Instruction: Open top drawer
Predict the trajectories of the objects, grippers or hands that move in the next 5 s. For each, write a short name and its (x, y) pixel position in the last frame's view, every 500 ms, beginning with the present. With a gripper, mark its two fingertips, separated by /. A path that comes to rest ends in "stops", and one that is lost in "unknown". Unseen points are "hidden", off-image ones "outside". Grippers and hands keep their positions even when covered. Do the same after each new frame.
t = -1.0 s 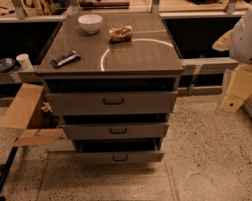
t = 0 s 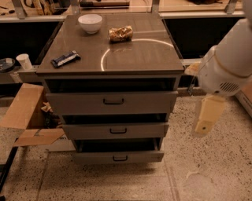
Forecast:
robot gripper with yellow fingers: (185, 72)/(198, 135) (163, 96)/(176, 150) (156, 102)/(170, 152) (153, 100)/(167, 148) (149, 96)/(161, 141) (144, 91)/(156, 133) (142, 89)/(152, 129) (140, 89)/(149, 127) (139, 88)/(146, 125) (139, 94)/(143, 118) (139, 100)/(141, 110)

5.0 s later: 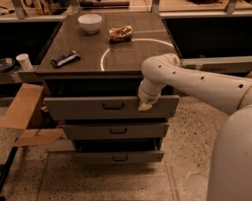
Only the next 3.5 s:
gray top drawer: (112, 99) (112, 104) (111, 106) (111, 107) (111, 110) (111, 114) (111, 117) (111, 118)
robot gripper with yellow fingers: (139, 100)/(141, 110) (137, 93)/(145, 122) (136, 91)/(146, 129) (136, 96)/(146, 133) (136, 107)/(144, 139) (137, 120)/(142, 140) (138, 127)/(141, 138) (138, 128)/(141, 140)

